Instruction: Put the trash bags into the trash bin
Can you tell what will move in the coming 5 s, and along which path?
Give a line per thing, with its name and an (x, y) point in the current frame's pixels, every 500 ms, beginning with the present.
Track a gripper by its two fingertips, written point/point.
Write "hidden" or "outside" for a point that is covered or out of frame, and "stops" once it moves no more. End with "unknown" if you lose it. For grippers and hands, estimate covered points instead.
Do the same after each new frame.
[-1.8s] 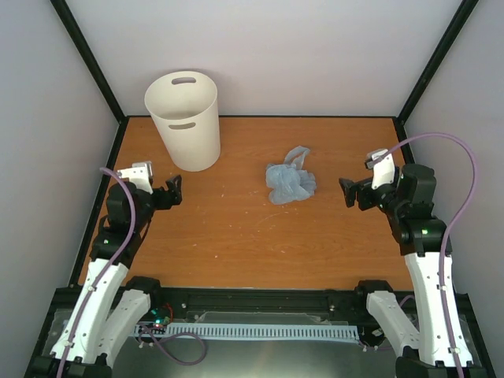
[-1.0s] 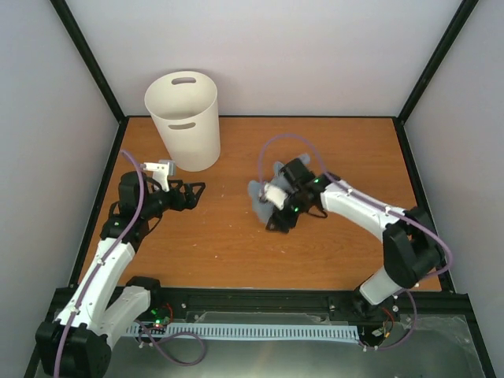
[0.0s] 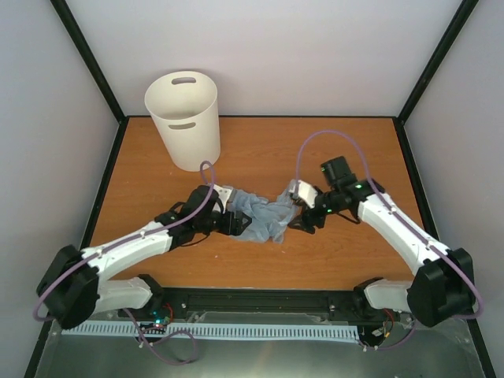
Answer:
light blue plastic bag: (262, 216) (262, 187) (263, 186) (263, 184) (259, 183) (253, 186) (253, 185) (270, 138) (287, 130) (281, 187) (284, 186)
robot's left gripper: (234, 217)/(252, 221) (224, 166)/(249, 167) (233, 193)/(256, 196) (245, 196)/(251, 196) (247, 188)/(247, 188) (247, 192)/(247, 192) (245, 198)/(245, 198) (245, 175)/(245, 175) (250, 126)/(250, 126) (248, 204)/(248, 204) (247, 199)/(247, 199)
robot's right gripper: (289, 226)/(295, 204) (283, 240)/(287, 211) (295, 212)/(310, 200) (275, 206)/(286, 202) (276, 210)/(283, 209) (272, 209)/(277, 208) (270, 200)/(280, 199) (289, 154)/(289, 154) (346, 129)/(347, 128) (327, 208)/(331, 204) (324, 212)/(337, 189)

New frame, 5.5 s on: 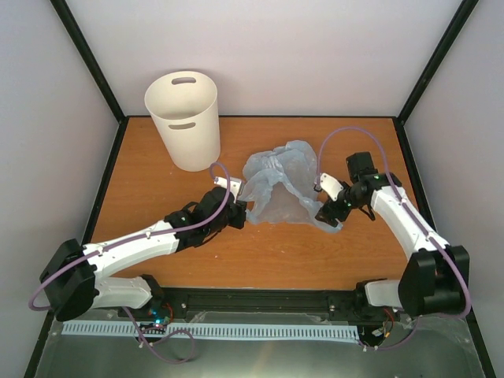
light blue plastic bag: (287, 186) (291, 174) (295, 162) (300, 136) (287, 150) (286, 163) (315, 129) (318, 110) (304, 161) (293, 174) (320, 120)
robot's left gripper: (246, 204)/(246, 204) (236, 212)/(255, 217) (242, 220)/(251, 222) (269, 117)/(269, 117) (263, 198)/(263, 198) (260, 191)/(260, 191) (293, 102)/(293, 102) (287, 119)/(287, 119) (272, 188)/(272, 188) (265, 191)/(265, 191) (292, 97)/(292, 97)
robot's right gripper: (317, 218)/(329, 199) (321, 212)/(321, 212) (318, 214)/(318, 213) (344, 91)/(345, 90) (330, 181)/(331, 181) (328, 193)/(329, 193) (338, 91)/(338, 90) (366, 118)/(367, 118) (334, 189)/(335, 189) (330, 177)/(330, 176) (346, 66)/(347, 66)

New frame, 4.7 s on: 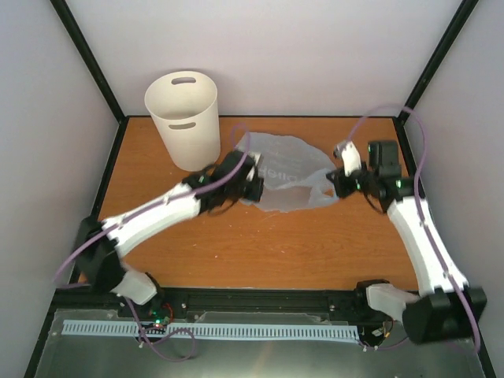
light blue plastic bag: (287, 172) (352, 68) (295, 147) (297, 184) (293, 184) (291, 183) (292, 183) (291, 177) (306, 152) (328, 118) (351, 85)
robot's left gripper: (260, 183)/(260, 183) (268, 90)/(268, 90) (265, 216)/(265, 216) (258, 205)/(268, 210) (238, 215)/(259, 223) (232, 229)/(251, 234) (237, 234)/(246, 236) (245, 219)/(245, 219) (243, 221)/(243, 221) (247, 198)/(248, 198) (271, 87)/(271, 87)
robot's right gripper: (327, 175)/(328, 175) (406, 79)/(408, 78) (330, 210)/(330, 209) (329, 202)/(338, 195) (321, 223)/(341, 199) (329, 242)/(344, 214) (330, 259)/(340, 232) (323, 247)/(333, 224) (322, 236)/(335, 217) (339, 181)/(340, 181) (408, 68)/(410, 67)

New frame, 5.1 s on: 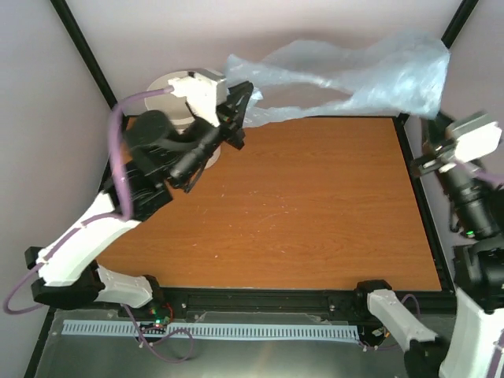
light blue plastic bag: (354, 80) (329, 125) (322, 155) (389, 102) (371, 117) (328, 152) (328, 165) (327, 169) stops
robot's left gripper: (260, 92)/(260, 92) (267, 214)/(267, 214) (267, 205)/(267, 205) (284, 124)/(284, 124) (291, 198)/(291, 198) (287, 205)/(288, 205) (284, 214)/(286, 215) (271, 210)/(287, 225) (246, 191)/(270, 206) (222, 159)/(247, 167) (195, 108)/(219, 110)
robot's right gripper: (415, 97)/(416, 96) (345, 207)/(345, 207) (347, 202)/(347, 202) (430, 97)/(431, 97) (375, 196)/(376, 196) (372, 210)/(372, 210) (377, 212)/(378, 212) (363, 207)/(388, 197) (342, 198)/(365, 187) (332, 201)/(352, 189) (330, 202)/(349, 190)

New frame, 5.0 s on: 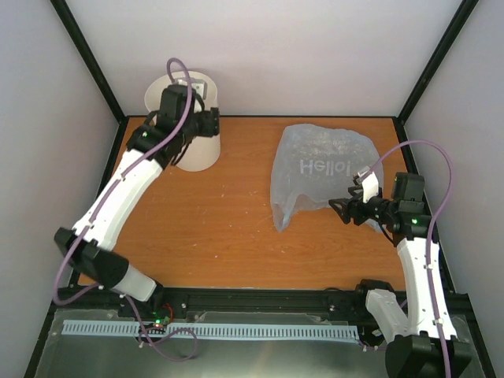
white trash bin: (184, 120) (185, 120) (186, 121) (189, 121) (191, 122) (193, 127) (195, 135) (206, 149) (223, 166) (229, 173) (237, 176)
robot's left gripper: (195, 112)/(219, 114) (198, 106)/(219, 110) (206, 110)/(221, 114) (197, 116)/(217, 121) (203, 98)/(223, 105) (215, 112)/(224, 115) (225, 128)/(227, 129) (227, 140)/(228, 140) (250, 164)/(251, 164) (256, 169)/(257, 170) (275, 184)/(276, 185)

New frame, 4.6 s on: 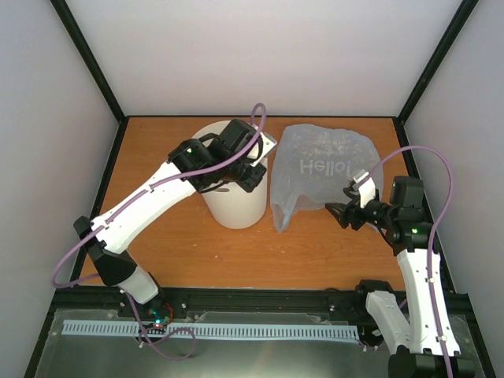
light blue plastic bag: (325, 171) (328, 171) (330, 171) (331, 170) (332, 169) (334, 170) (337, 171) (350, 174) (349, 180) (343, 185) (344, 184)
white trash bin: (230, 174) (239, 177) (245, 178) stops
robot's left gripper: (259, 172)/(260, 172) (274, 181)/(279, 187) (296, 182)/(309, 200) (278, 215)/(298, 236) (283, 214)/(303, 229) (293, 224)/(306, 235) (315, 220)/(315, 220) (334, 171)/(334, 171) (330, 171)/(330, 171) (323, 183)/(323, 183) (323, 183)/(323, 183)
robot's right gripper: (326, 205)/(344, 191) (331, 203)/(350, 189) (348, 177)/(373, 163) (369, 212)/(394, 202) (376, 230)/(401, 221) (372, 235)/(393, 227) (388, 214)/(389, 213) (404, 159)/(413, 156) (374, 221)/(401, 210) (368, 242)/(393, 233) (370, 247)/(382, 241)

